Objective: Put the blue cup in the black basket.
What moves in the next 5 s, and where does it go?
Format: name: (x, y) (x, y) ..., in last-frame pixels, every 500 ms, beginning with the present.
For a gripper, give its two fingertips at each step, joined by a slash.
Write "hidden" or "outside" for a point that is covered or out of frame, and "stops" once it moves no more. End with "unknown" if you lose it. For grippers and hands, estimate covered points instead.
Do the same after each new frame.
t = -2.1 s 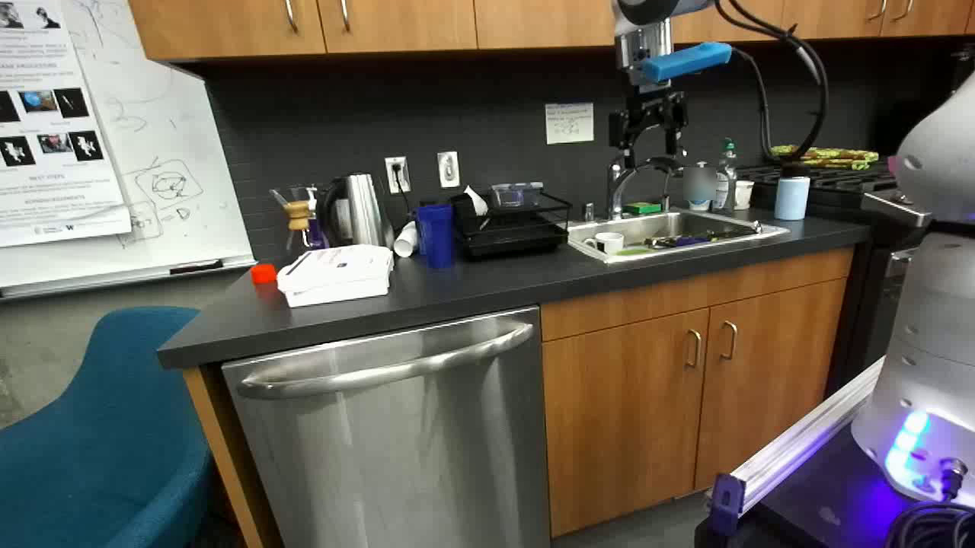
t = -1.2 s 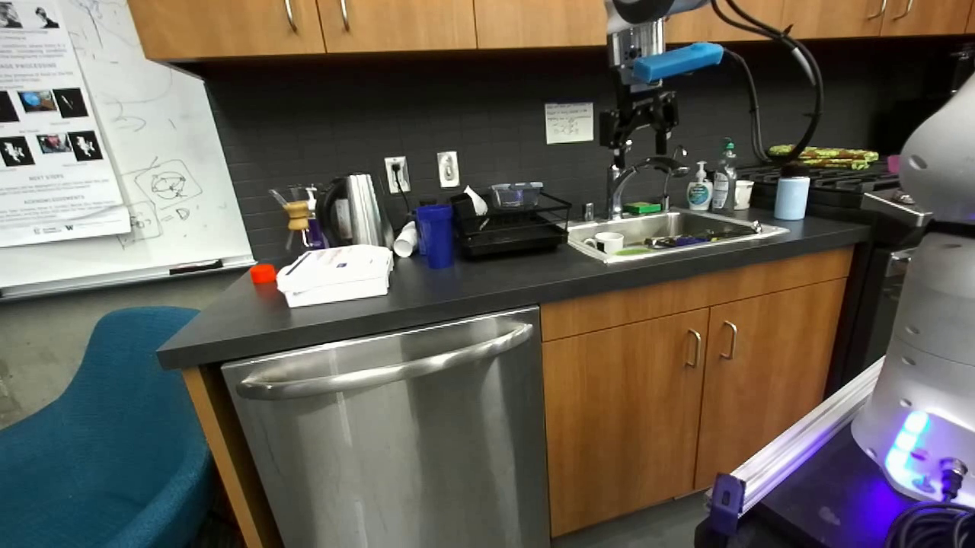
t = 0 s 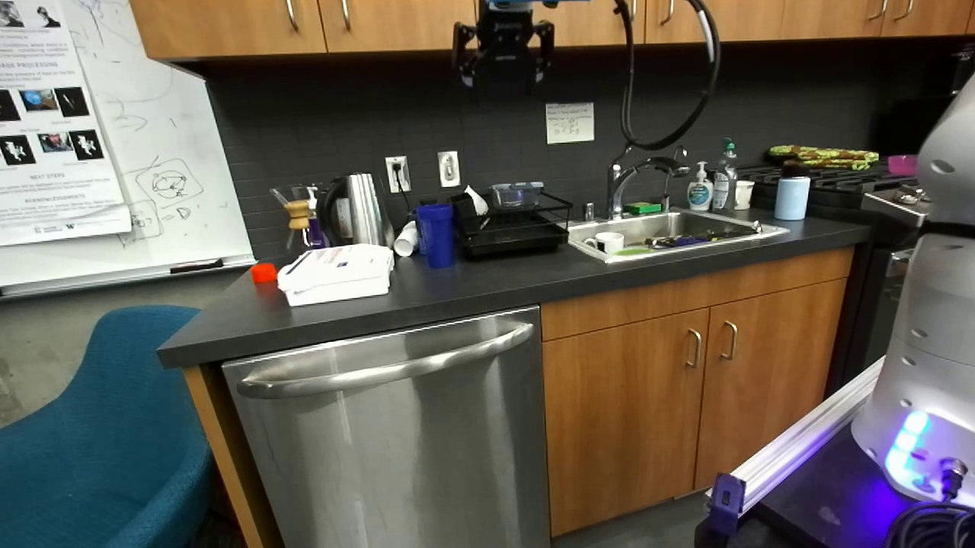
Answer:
gripper: (525, 102)/(474, 106) (495, 102)/(440, 112) (455, 118)/(401, 122) (409, 135)/(364, 132) (398, 164)/(366, 157) (414, 168)/(392, 161) (433, 166)/(417, 159) (429, 182)/(414, 175) (439, 190)/(425, 183) (449, 209)/(435, 201) (455, 210)/(442, 202)

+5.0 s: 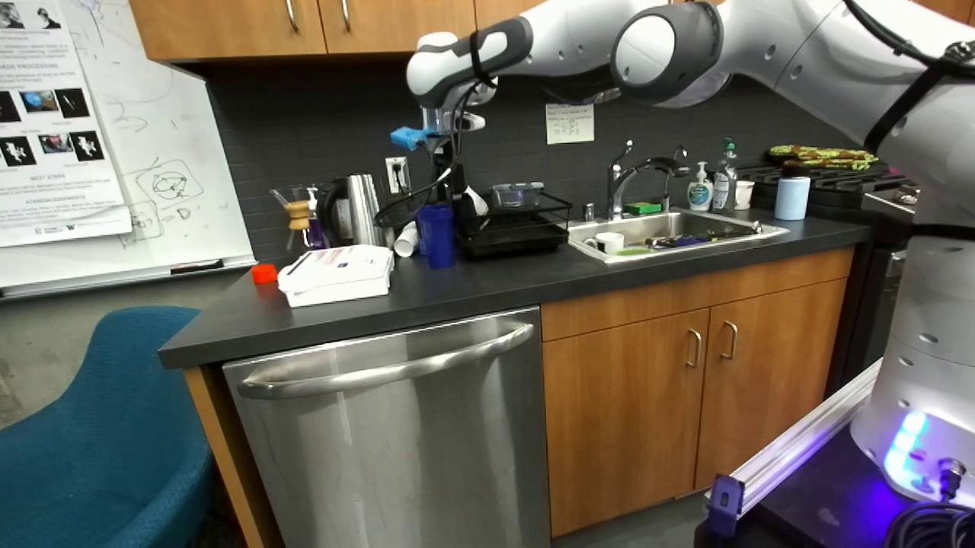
blue cup: (437, 236) (437, 236) (437, 236) (437, 236) (437, 236) (434, 233) (431, 231) (416, 204) (388, 149) (396, 104) (417, 96)
gripper: (455, 210)/(442, 202) (455, 210)/(441, 201) (456, 217)/(441, 209) (456, 226)/(440, 218) (457, 230)/(442, 223) (453, 231)/(448, 228) (446, 225)/(445, 224) (419, 202)/(417, 201) (392, 144)/(391, 143) (413, 97)/(412, 96) (437, 100)/(435, 99)

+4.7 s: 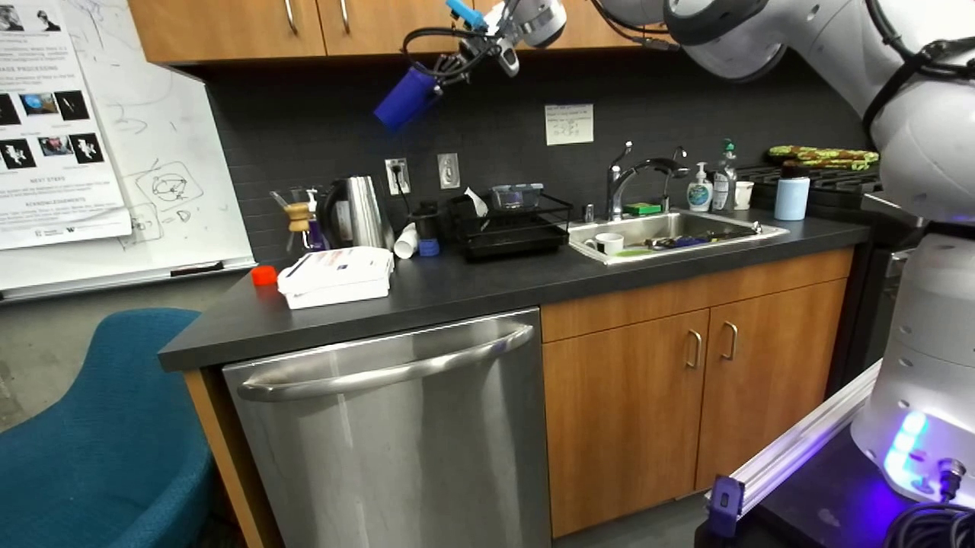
blue cup: (407, 97) (423, 96) (459, 114) (486, 139) (490, 170) (497, 182) (507, 186) (512, 192) (513, 202) (511, 212) (509, 215)
gripper: (424, 97)/(423, 96) (440, 101)/(439, 99) (474, 111)/(473, 110) (508, 146)/(506, 145) (505, 173)/(504, 172) (513, 182)/(512, 181) (529, 186)/(528, 185) (524, 186)/(524, 185) (529, 203)/(529, 202) (524, 210)/(523, 209) (521, 222)/(515, 216)

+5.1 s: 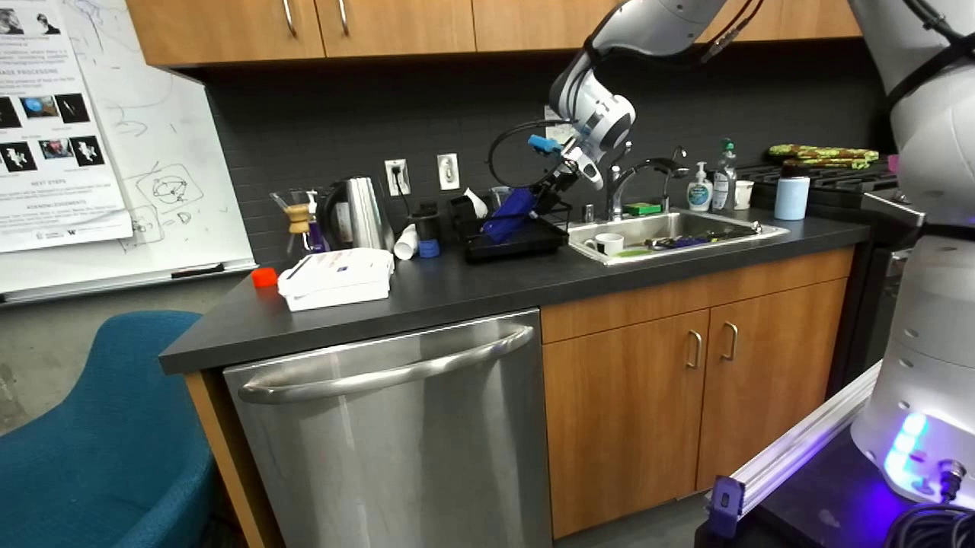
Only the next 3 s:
gripper: (521, 224)/(514, 216) (532, 226)/(523, 214) (558, 218)/(551, 205) (554, 209)/(546, 193) (556, 188)/(541, 168) (577, 197)/(545, 180) (617, 186)/(570, 173)

